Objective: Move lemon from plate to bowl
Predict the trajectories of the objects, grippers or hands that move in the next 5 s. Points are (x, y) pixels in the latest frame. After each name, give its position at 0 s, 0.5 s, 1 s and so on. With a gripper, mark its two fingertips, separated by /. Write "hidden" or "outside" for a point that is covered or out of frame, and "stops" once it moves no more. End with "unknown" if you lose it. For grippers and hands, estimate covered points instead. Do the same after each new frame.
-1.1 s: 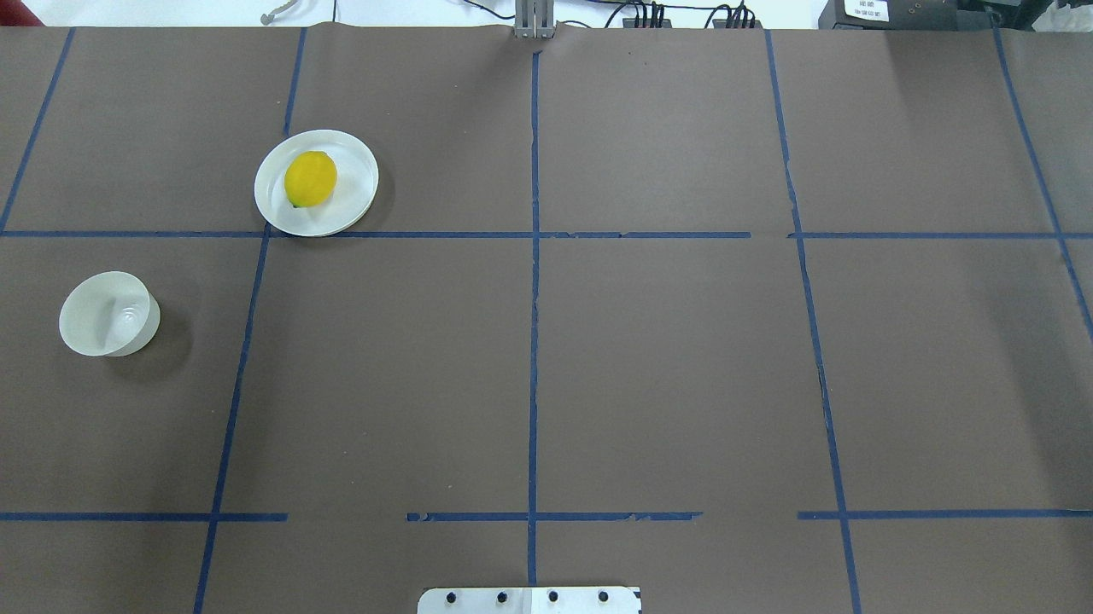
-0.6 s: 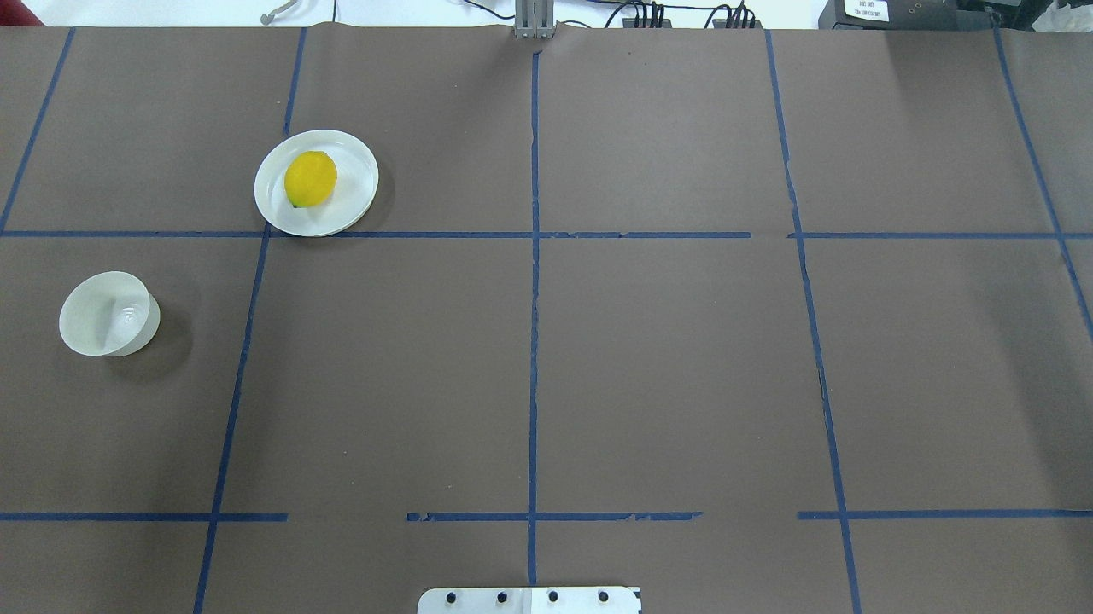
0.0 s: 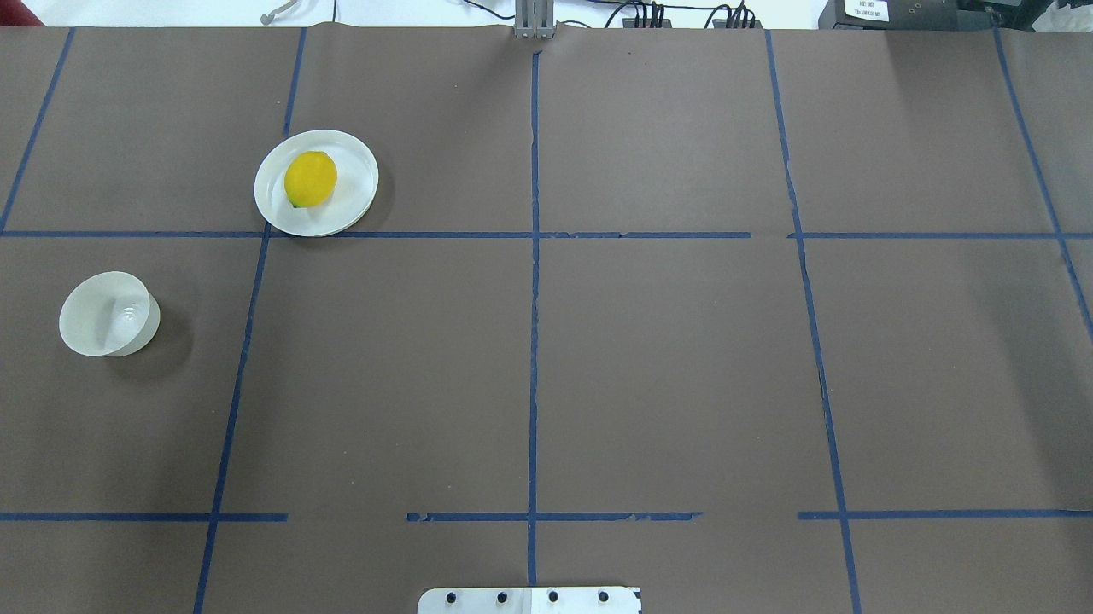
yellow lemon: (311, 179) (311, 179) (311, 179) (311, 179) (311, 179) (309, 180) (292, 164) (266, 138) (179, 140) (89, 197) (81, 239)
robot's left gripper: outside outside/(7, 147) (168, 121)/(223, 136) (268, 134)/(323, 144) (286, 156)/(339, 166) (292, 175)/(343, 185) (299, 185)/(340, 193) (265, 150)/(306, 151) (173, 136)/(218, 126) (81, 202)/(130, 192) (39, 266)/(86, 257)

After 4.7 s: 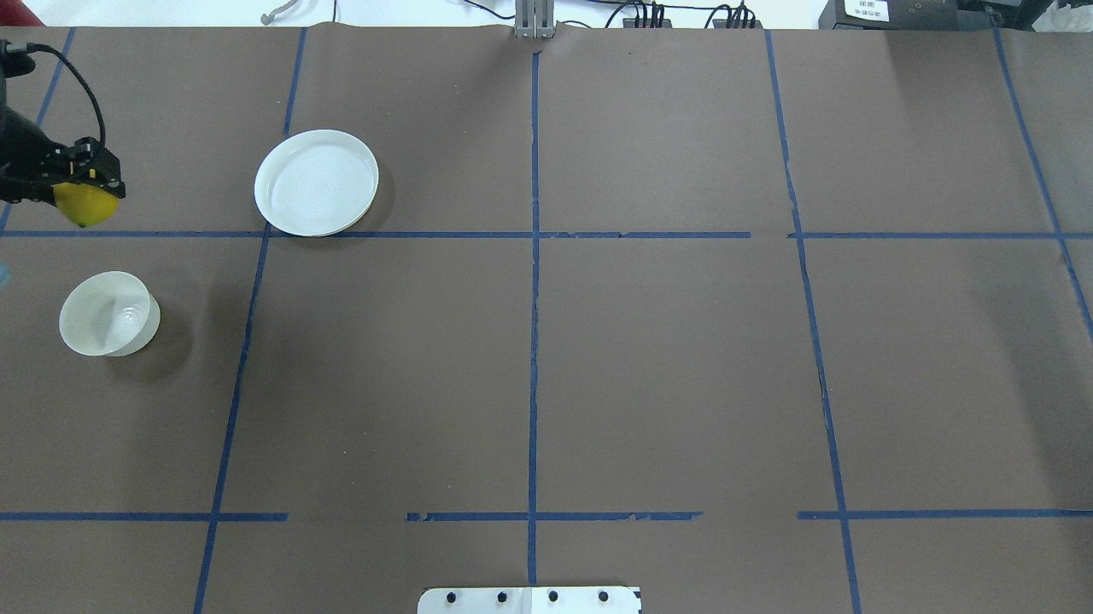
yellow lemon: (85, 200) (79, 257) (86, 304) (105, 309) stops
robot's left gripper: (58, 226)/(106, 217) (47, 279)/(94, 270) (70, 300)/(116, 292) (63, 306)/(126, 296) (35, 291)/(98, 290) outside outside outside stops

